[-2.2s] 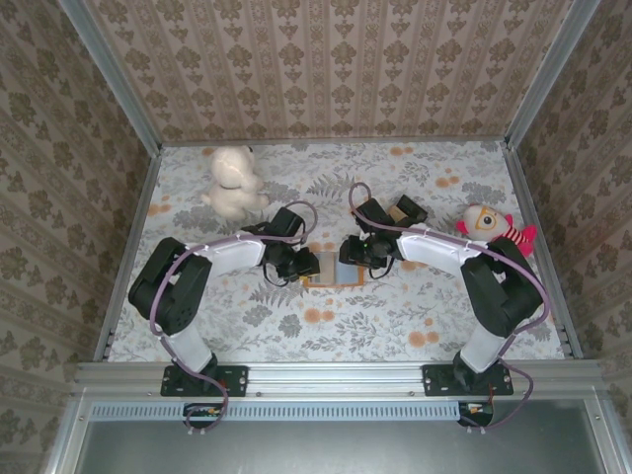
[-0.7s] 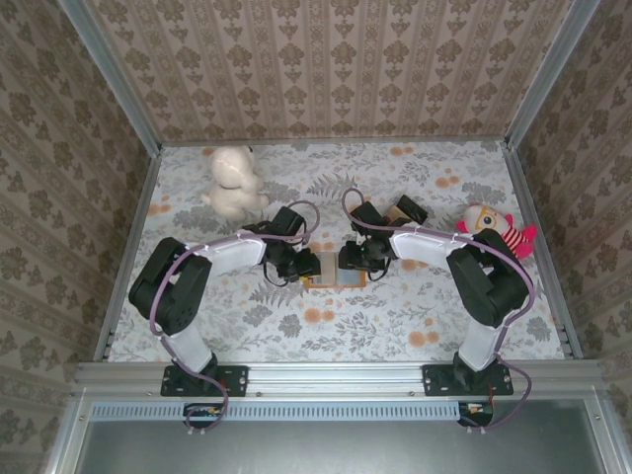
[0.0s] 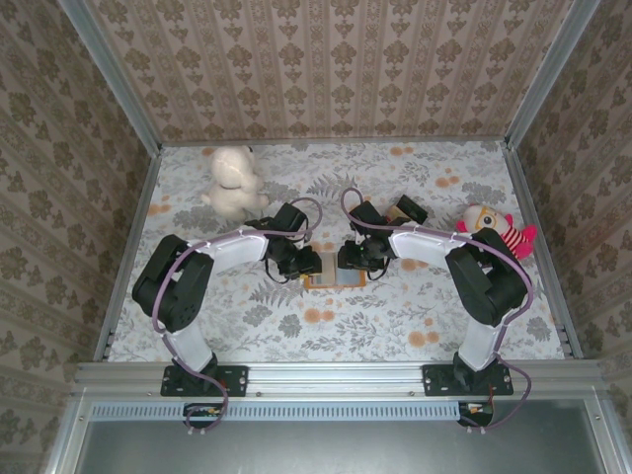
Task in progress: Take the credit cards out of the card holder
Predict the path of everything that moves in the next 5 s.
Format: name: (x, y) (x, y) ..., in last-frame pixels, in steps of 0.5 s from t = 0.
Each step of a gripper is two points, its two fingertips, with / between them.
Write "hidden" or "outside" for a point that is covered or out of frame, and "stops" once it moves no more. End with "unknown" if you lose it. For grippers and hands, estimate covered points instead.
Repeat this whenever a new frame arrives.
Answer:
yellow card with black stripe: (324, 269) (325, 269) (324, 269) (324, 269) (324, 268) (327, 267) (330, 267) (338, 267) (344, 268) (349, 271) (350, 272)
robot's left gripper: (311, 275)/(318, 273) (315, 275)/(321, 273) (314, 271)/(320, 270) (309, 273)/(315, 272) (313, 274)/(317, 273) (317, 272)/(322, 271) (323, 265)/(327, 263) (334, 267)/(339, 265) (340, 269)/(348, 266) (340, 268)/(348, 265) (336, 271)/(340, 270)
robot's right gripper: (342, 265)/(355, 267) (342, 265)/(355, 267) (342, 265)/(355, 267) (342, 265)/(355, 267) (342, 266)/(355, 267) (342, 266)/(355, 267) (341, 265)/(354, 267) (350, 258)/(364, 261) (357, 255)/(369, 261) (362, 250)/(375, 256) (360, 264)/(367, 266)

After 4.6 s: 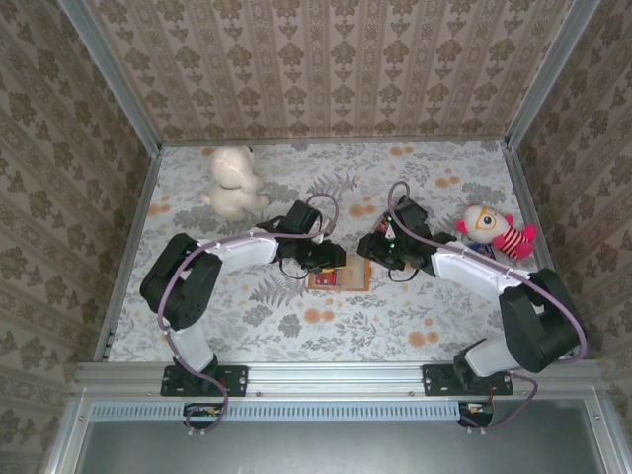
yellow card with black stripe: (350, 272) (351, 272) (351, 273) (349, 272) (347, 271) (347, 271) (345, 270) (340, 269) (331, 268) (326, 271) (326, 272)
robot's left gripper: (337, 268)/(345, 265) (336, 273)/(339, 272) (336, 274)/(338, 273) (335, 274)/(338, 274) (334, 275)/(336, 275) (334, 275)/(336, 275) (330, 271)/(332, 271) (316, 264)/(319, 263) (299, 262)/(303, 261) (305, 262)/(308, 261) (312, 270)/(313, 270)
robot's right gripper: (360, 251)/(371, 256) (360, 265)/(366, 267) (358, 267)/(365, 270) (356, 268)/(364, 270) (350, 266)/(356, 269) (351, 266)/(357, 269) (349, 266)/(354, 268) (337, 263)/(344, 266) (322, 265)/(333, 269) (326, 258)/(336, 262) (334, 266)/(340, 267)

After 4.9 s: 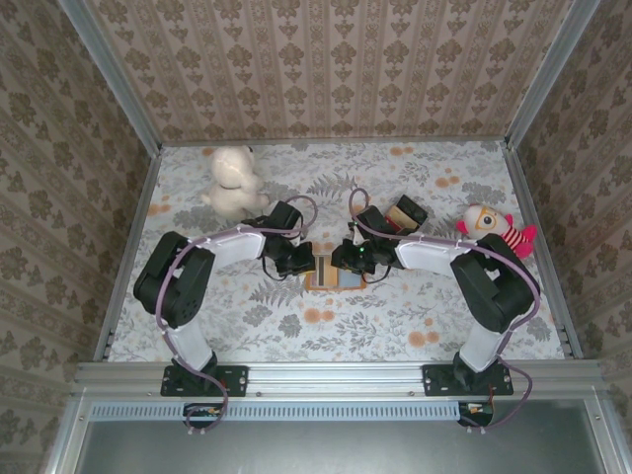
yellow card with black stripe: (326, 272) (325, 272) (325, 272) (326, 272) (328, 271) (330, 270) (330, 270) (336, 270) (355, 264) (354, 233) (353, 195)
robot's left gripper: (312, 271)/(312, 270) (314, 271)/(314, 271) (313, 271)/(313, 271) (313, 271)/(313, 271) (312, 270)/(313, 270) (315, 266)/(315, 266) (319, 270)/(319, 270) (319, 270)/(319, 270) (312, 265)/(325, 262) (316, 225)/(337, 216) (319, 218)/(338, 209)
robot's right gripper: (333, 264)/(339, 266) (336, 270)/(341, 272) (334, 271)/(337, 272) (336, 270)/(336, 270) (342, 268)/(343, 269) (337, 267)/(343, 270) (335, 267)/(341, 269) (337, 267)/(337, 267) (360, 262)/(360, 262) (355, 231)/(355, 231) (358, 189)/(358, 190)

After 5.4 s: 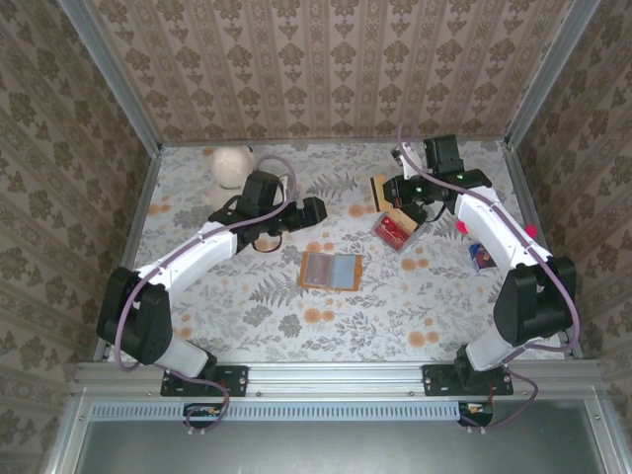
yellow card with black stripe: (382, 193) (392, 201) (402, 210) (406, 215) stops
robot's left gripper: (296, 221)/(323, 212) (277, 228)/(308, 221) (268, 235)/(300, 229) (263, 236)/(296, 230) (263, 239)/(296, 234) (264, 247)/(296, 244) (283, 264)/(302, 259) (303, 269)/(310, 267) (305, 272)/(312, 270) (305, 273)/(314, 271) (309, 274)/(317, 272)
robot's right gripper: (383, 191)/(383, 191) (405, 200)/(405, 199) (403, 210)/(403, 210) (404, 216)/(404, 216) (399, 219)/(404, 216) (392, 202)/(408, 198) (360, 249)/(375, 252) (344, 263)/(359, 268) (344, 266)/(358, 271) stops

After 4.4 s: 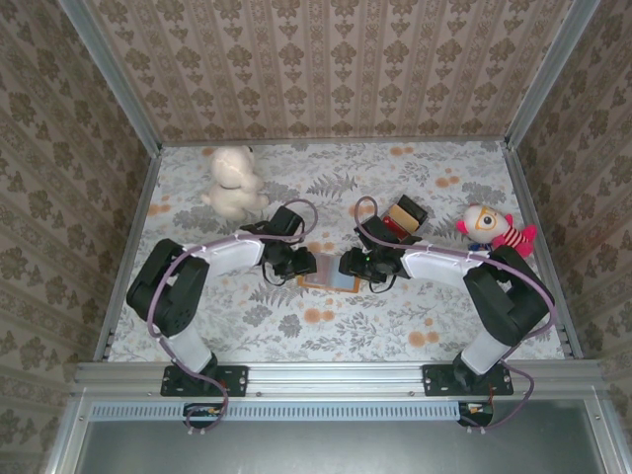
robot's left gripper: (305, 274)/(312, 272) (307, 273)/(315, 271) (313, 274)/(322, 272) (321, 273)/(328, 271) (343, 270)/(352, 268) (340, 268)/(352, 266) (300, 256)/(308, 254) (304, 263)/(308, 262) stops
robot's right gripper: (344, 269)/(358, 273) (343, 270)/(358, 274) (342, 271)/(357, 275) (343, 270)/(357, 274) (363, 255)/(379, 261) (368, 255)/(385, 261) (337, 257)/(352, 262) (326, 257)/(333, 260) (327, 261)/(332, 263) stops

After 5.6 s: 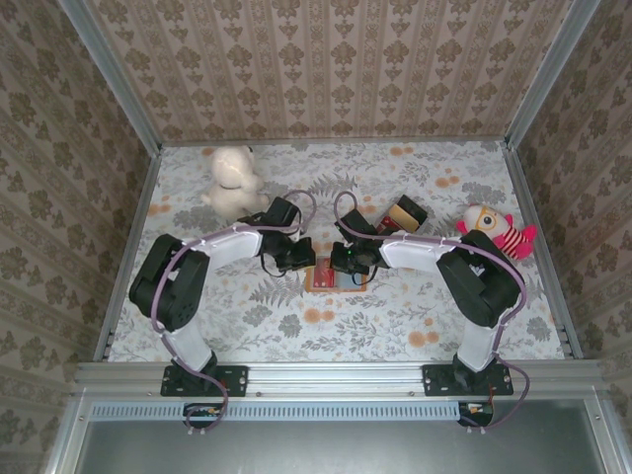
red credit card: (324, 273) (324, 275) (324, 275) (324, 275) (322, 275) (325, 275) (328, 276) (329, 276) (329, 276) (336, 273) (342, 272)
robot's right gripper: (334, 266)/(335, 266) (339, 268)/(340, 268) (329, 268)/(335, 269) (331, 272)/(337, 273) (332, 274)/(333, 274) (335, 272)/(335, 272) (339, 274)/(339, 274) (338, 273)/(340, 274) (332, 274)/(338, 276) (338, 271)/(338, 271) (350, 266)/(350, 266)

